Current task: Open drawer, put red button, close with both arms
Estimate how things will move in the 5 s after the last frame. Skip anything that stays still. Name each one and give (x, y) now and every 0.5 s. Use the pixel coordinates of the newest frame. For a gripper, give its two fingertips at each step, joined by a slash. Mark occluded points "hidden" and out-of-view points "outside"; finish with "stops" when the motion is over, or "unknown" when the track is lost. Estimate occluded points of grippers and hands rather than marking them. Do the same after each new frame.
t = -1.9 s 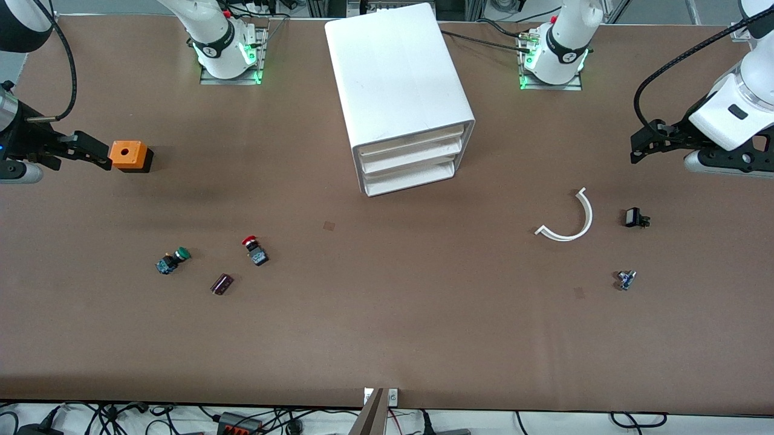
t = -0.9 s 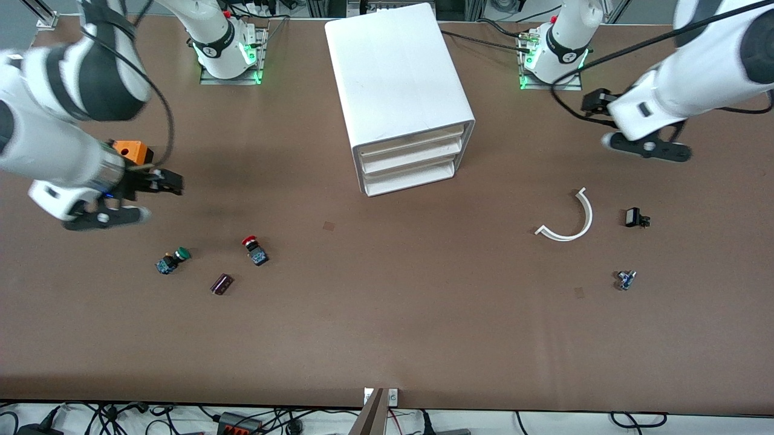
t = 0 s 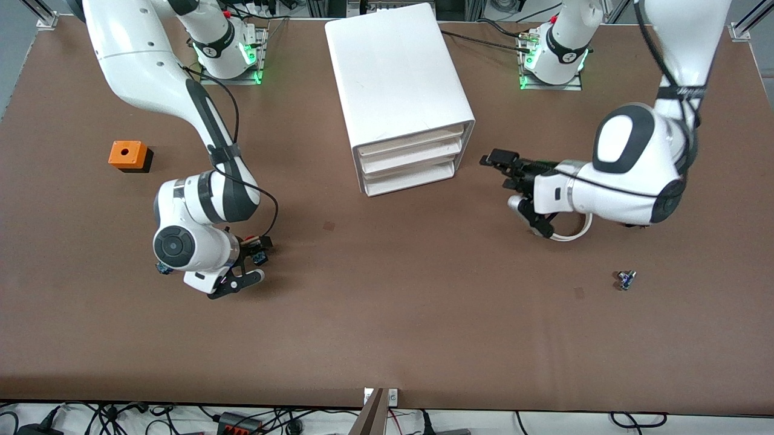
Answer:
white drawer: (410, 144) (410, 144) (410, 144) (410, 144) (413, 155) (415, 167) (417, 176) stops
robot's left gripper: (482, 161)/(503, 182) (450, 163)/(461, 183) (435, 152)/(443, 167) (427, 149)/(434, 161) (428, 154)/(430, 158) (434, 186)/(435, 190) (451, 202)/(460, 218) (494, 193)/(512, 214) (542, 203)/(574, 219) (577, 225)/(614, 237) (572, 237)/(609, 249)
robot's right gripper: (232, 259)/(263, 247) (239, 260)/(268, 246) (244, 257)/(268, 246) (249, 260)/(262, 254) (248, 275)/(263, 267) (278, 265)/(293, 257) (326, 238)/(343, 231) (381, 202)/(397, 196) (398, 191)/(415, 186) (406, 188)/(421, 183) (406, 191)/(423, 186)

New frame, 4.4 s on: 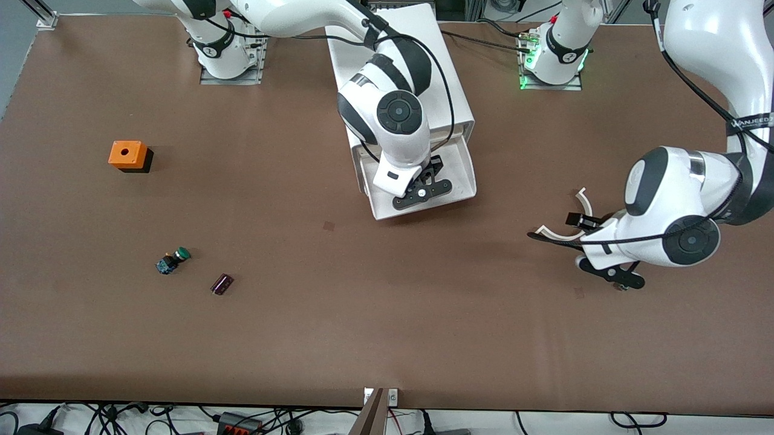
red push button: hidden hidden (416, 185) (416, 186) (416, 186) (416, 186) (415, 184) (410, 166) (407, 154) stops
white drawer: (417, 176) (417, 176) (417, 176) (417, 176) (417, 176) (417, 176) (417, 174) (413, 160) (411, 150) stops
robot's left gripper: (573, 222)/(610, 234) (573, 237)/(610, 248) (572, 238)/(609, 249) (543, 239)/(578, 241) (474, 235)/(509, 234) (432, 231)/(465, 225) (422, 221)/(454, 214) (414, 190)/(447, 183) (408, 172)/(440, 167) (407, 166)/(439, 161) (423, 182)/(456, 177)
robot's right gripper: (406, 187)/(421, 182) (407, 191)/(422, 187) (395, 196)/(431, 188) (290, 241)/(332, 242) (186, 252)/(228, 251) (122, 251)/(165, 251) (72, 234)/(116, 236) (38, 199)/(86, 200) (43, 187)/(91, 189) (50, 169)/(98, 170) (53, 168)/(100, 169)

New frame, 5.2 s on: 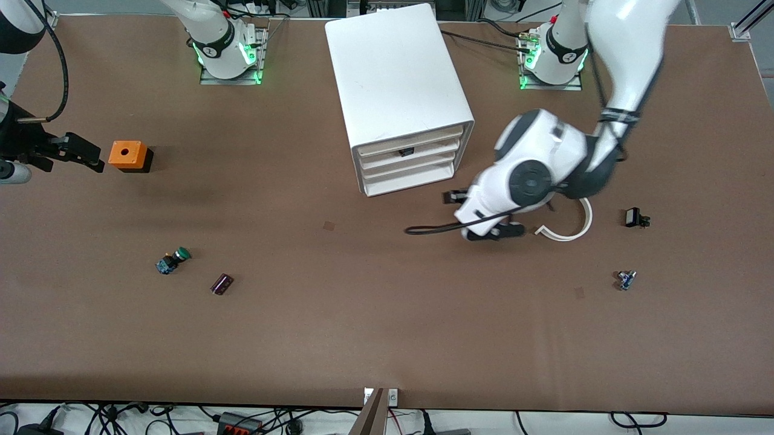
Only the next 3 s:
robot's left gripper: (454, 199)/(489, 196) (553, 219)/(593, 223) (615, 195)/(663, 202) (638, 178)/(687, 182) (631, 166)/(681, 171) stops

